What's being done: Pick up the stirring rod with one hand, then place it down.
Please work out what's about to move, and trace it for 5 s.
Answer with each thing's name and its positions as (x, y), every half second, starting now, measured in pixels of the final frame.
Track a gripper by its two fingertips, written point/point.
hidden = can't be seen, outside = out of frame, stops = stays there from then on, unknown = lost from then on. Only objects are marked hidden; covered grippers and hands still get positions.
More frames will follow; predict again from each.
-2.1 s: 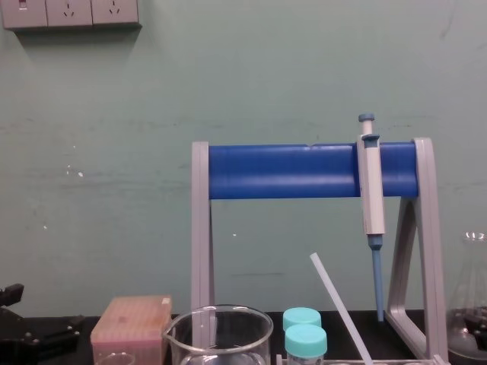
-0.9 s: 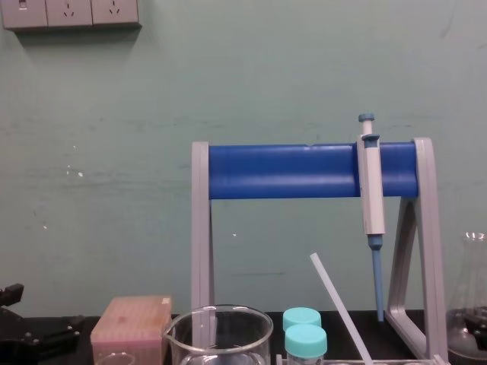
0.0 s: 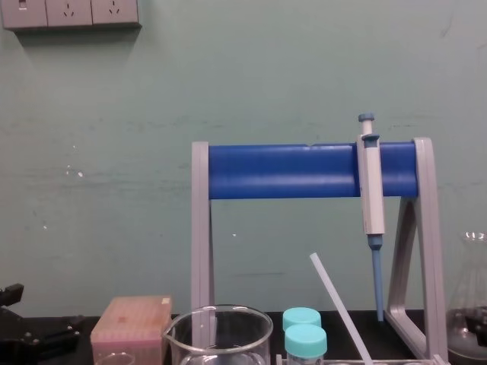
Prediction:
white stirring rod: (365, 355) (365, 355) (365, 355) (365, 355) (365, 355) (365, 355) (365, 355) (365, 355) (368, 338) (390, 275) (409, 192)
right black gripper: (467, 324)/(485, 314) (419, 298)/(467, 291) (367, 299)/(411, 284) (322, 301)/(363, 280) (307, 303)/(348, 282) (292, 305)/(333, 284) (297, 302)/(323, 287) (307, 297)/(316, 291) (318, 274)/(326, 269) (351, 202)/(358, 198) (379, 119)/(387, 115)

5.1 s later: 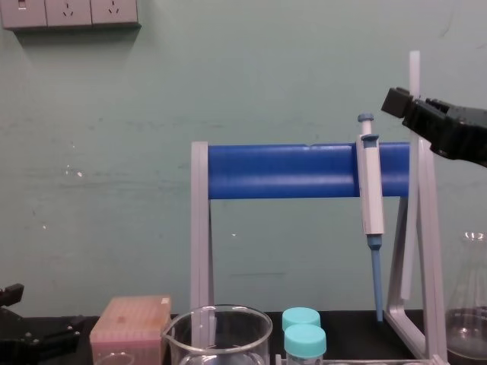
white stirring rod: (412, 176) (415, 172) (415, 174) (414, 175) (414, 176) (412, 180) (409, 182) (394, 245) (376, 286) (369, 326) (372, 344)
right black gripper: (385, 103)/(393, 99) (387, 99)/(395, 96) (387, 102)/(395, 98) (385, 103)/(393, 99) (385, 104)/(393, 100) (383, 107)/(391, 103) (380, 110)/(388, 106) (359, 172)/(366, 168) (338, 214)/(346, 210) (329, 255)/(337, 250) (330, 274)/(338, 268)

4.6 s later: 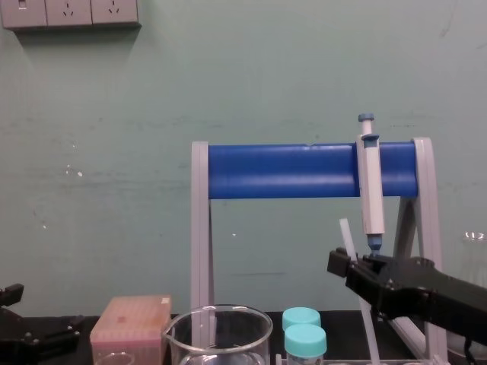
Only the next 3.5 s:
white stirring rod: (370, 334) (372, 347) (373, 348) (365, 353) stops
right black gripper: (329, 262)/(337, 258) (330, 276)/(338, 271) (330, 278)/(338, 273) (318, 281)/(341, 269) (354, 284)/(390, 270) (403, 287)/(450, 272) (469, 304)/(482, 292) (483, 308)/(485, 297)

